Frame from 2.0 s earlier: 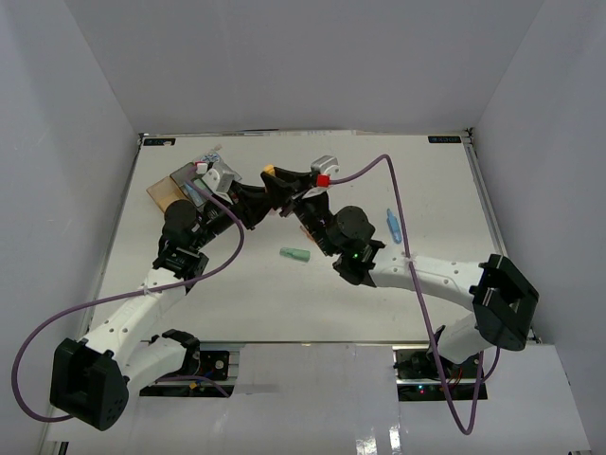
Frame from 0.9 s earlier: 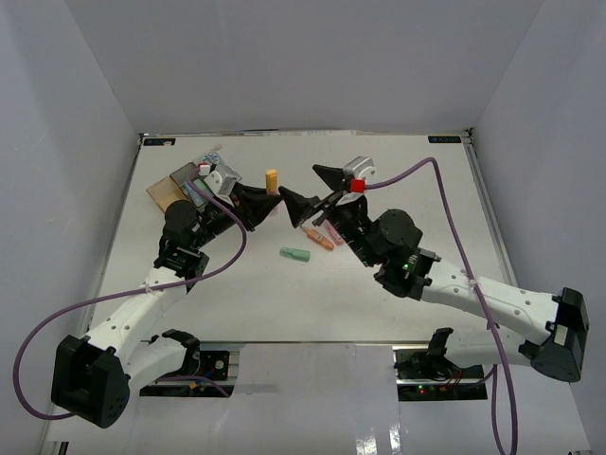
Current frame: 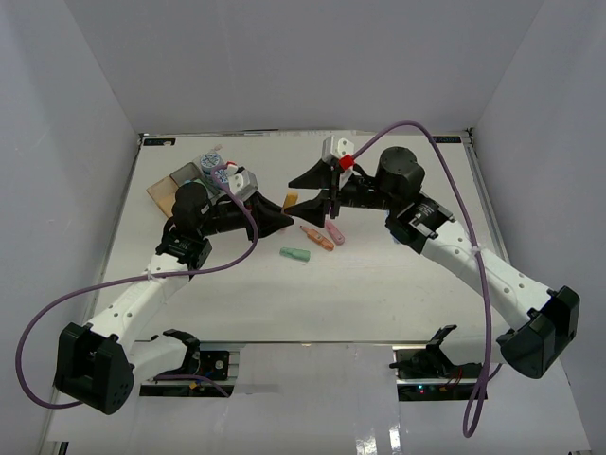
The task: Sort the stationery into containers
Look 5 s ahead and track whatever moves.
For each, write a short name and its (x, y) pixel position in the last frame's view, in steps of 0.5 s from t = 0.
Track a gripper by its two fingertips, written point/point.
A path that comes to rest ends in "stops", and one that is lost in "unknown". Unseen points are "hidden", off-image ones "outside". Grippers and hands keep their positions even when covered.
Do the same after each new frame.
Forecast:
yellow highlighter: (289, 203) (289, 205) (288, 207) (288, 210) (288, 211) (289, 211) (289, 211) (288, 215) (287, 223) (282, 214) (241, 188)
robot's left gripper: (293, 215)/(294, 220) (293, 217)/(294, 221) (293, 217)/(294, 222) (293, 219)/(294, 224) (294, 220)/(295, 225) (295, 218)/(296, 223) (295, 217)/(296, 222) (294, 218)/(295, 223) (292, 230)/(293, 235) (287, 227)/(289, 231) (244, 203)/(248, 203)
robot's right gripper: (284, 208)/(288, 184) (279, 208)/(281, 190) (278, 205)/(279, 195) (277, 207)/(277, 200) (279, 211)/(279, 203) (279, 210)/(280, 203) (279, 211)/(280, 203) (279, 210)/(280, 203) (278, 218)/(279, 212) (281, 221)/(287, 199) (314, 214)/(333, 186)

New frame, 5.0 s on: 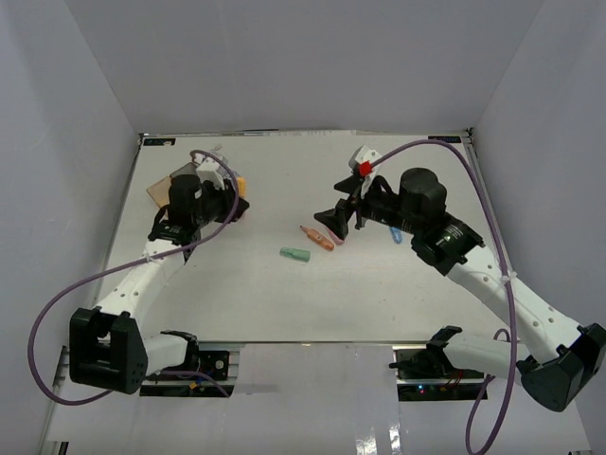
yellow highlighter: (241, 188) hidden (197, 192) (197, 192) hidden hidden hidden hidden hidden (197, 192) (197, 192)
pink highlighter: (333, 232) (333, 232) (333, 232) (333, 232) (333, 232) (333, 232) (334, 232) (336, 230) (329, 222) (317, 211) (302, 211)
robot's left gripper: (244, 203)/(248, 203) (194, 173)/(198, 171) (189, 188)/(201, 177) (185, 185)/(206, 170) (223, 201)/(248, 198) (221, 199)/(246, 196) (221, 199)/(246, 196) (236, 206)/(259, 200) (288, 218)/(309, 211) (305, 212)/(319, 207) (314, 206)/(317, 204)
robot's right gripper: (314, 214)/(333, 186) (329, 233)/(351, 214) (332, 230)/(357, 212) (359, 218)/(390, 212) (381, 231)/(405, 233) (344, 231)/(365, 225) (331, 237)/(345, 230) (339, 238)/(346, 234) (323, 225)/(330, 221) (317, 222)/(323, 218) (312, 225)/(325, 217)

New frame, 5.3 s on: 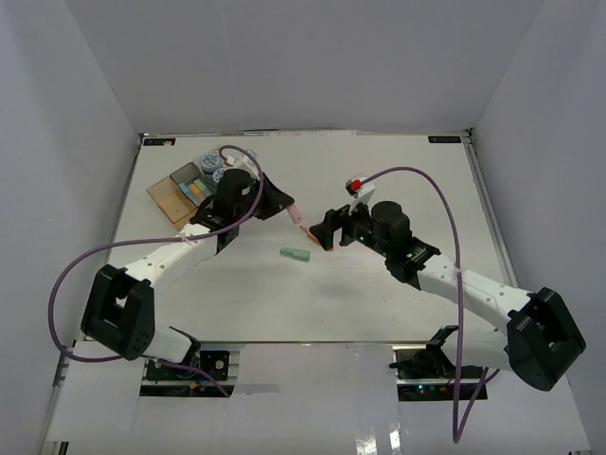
pink highlighter: (293, 210) (191, 202) (173, 202) (174, 201) hidden hidden (175, 201) stops
green highlighter: (294, 254) (294, 254) (294, 254) (294, 254) (294, 254) (293, 255) (289, 253) (287, 245) (288, 240) (262, 224) (178, 189)
robot's left gripper: (288, 200)/(291, 199) (178, 197)/(181, 195) (162, 194)/(166, 190) (160, 198)/(176, 182) (191, 211)/(213, 197) (224, 242)/(245, 230) (248, 249)/(267, 235) (266, 245)/(284, 232) (285, 234)/(290, 231) (273, 220)/(276, 219) (167, 178)/(169, 175)
robot's right gripper: (311, 227)/(334, 214) (318, 238)/(340, 222) (318, 245)/(340, 227) (314, 255)/(335, 236) (298, 258)/(312, 238) (297, 263)/(305, 249) (294, 266)/(299, 260) (286, 247)/(292, 242) (286, 247)/(292, 242) (286, 247)/(307, 232) (320, 236)/(344, 222)

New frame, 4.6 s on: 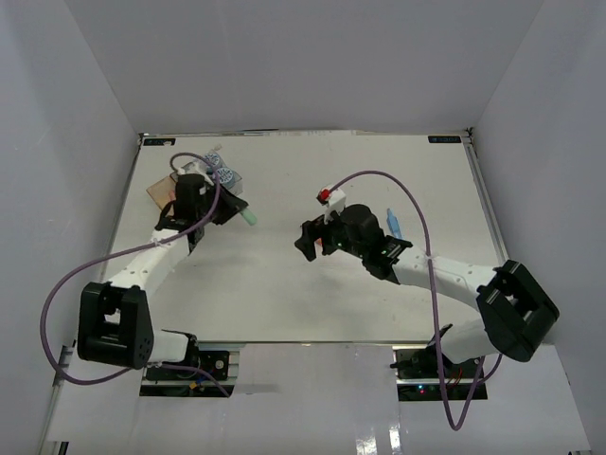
green highlighter: (245, 214) (168, 189) (170, 203) (170, 207) hidden hidden hidden (168, 210) stops
orange highlighter: (317, 238) (317, 238) (317, 238) (317, 238) (317, 238) (317, 238) (320, 236) (308, 218) (301, 208) (298, 202) (297, 202)
robot's left gripper: (243, 206)/(246, 203) (162, 185)/(164, 182) (165, 202)/(176, 187) (169, 195)/(186, 177) (185, 209)/(203, 194) (187, 209)/(204, 194) (205, 209)/(221, 196) (250, 233)/(265, 222) (278, 242)/(293, 231) (286, 226)/(299, 212) (282, 218)/(294, 203)
robot's right gripper: (296, 242)/(318, 227) (323, 238)/(348, 224) (324, 243)/(348, 227) (322, 250)/(341, 234) (324, 251)/(337, 239) (326, 249)/(332, 242) (330, 247)/(335, 242) (319, 233)/(324, 228) (309, 220)/(314, 215) stops

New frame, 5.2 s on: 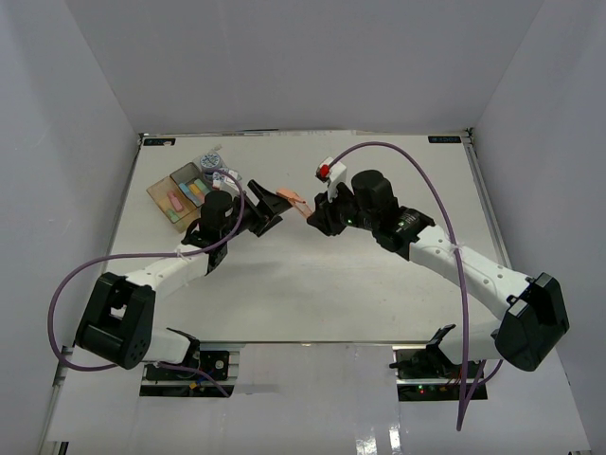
robot's left gripper: (282, 217)/(294, 202) (278, 209)/(292, 196) (279, 205)/(293, 193) (271, 198)/(289, 189) (259, 168)/(281, 167) (281, 189)/(295, 188) (285, 191)/(297, 189) (286, 187)/(295, 187) (285, 189)/(293, 189) (286, 192)/(291, 192) (287, 194)/(291, 194)
robot's right gripper: (308, 220)/(312, 215) (308, 222)/(313, 217) (308, 222)/(313, 217) (311, 221)/(315, 216) (310, 214)/(315, 207) (305, 210)/(309, 203) (302, 209)/(306, 202) stops

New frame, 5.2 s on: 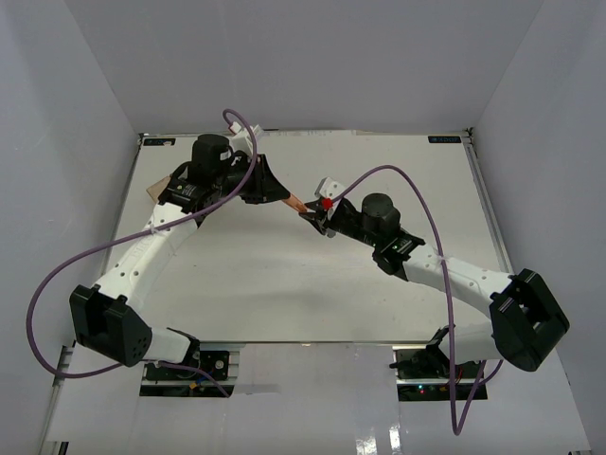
orange highlighter: (294, 203) (296, 202) (297, 202) (299, 202) (299, 202) (280, 196) (238, 180) hidden (176, 202) stops
robot's left gripper: (287, 194)/(290, 194) (288, 195)/(291, 195) (289, 196)/(293, 196) (291, 195)/(294, 195) (291, 196)/(295, 196) (284, 187)/(288, 188) (200, 184)/(205, 182) (156, 192)/(160, 188) (162, 199)/(166, 195) (155, 204)/(173, 183) (171, 198)/(194, 183)
robot's right gripper: (300, 211)/(303, 204) (300, 211)/(304, 204) (301, 210)/(305, 203) (303, 208)/(306, 201) (303, 209)/(307, 202) (297, 206)/(315, 175) (317, 231)/(339, 207) (329, 237)/(353, 218) (336, 238)/(361, 221) (343, 236)/(371, 222) (382, 233)/(413, 234)

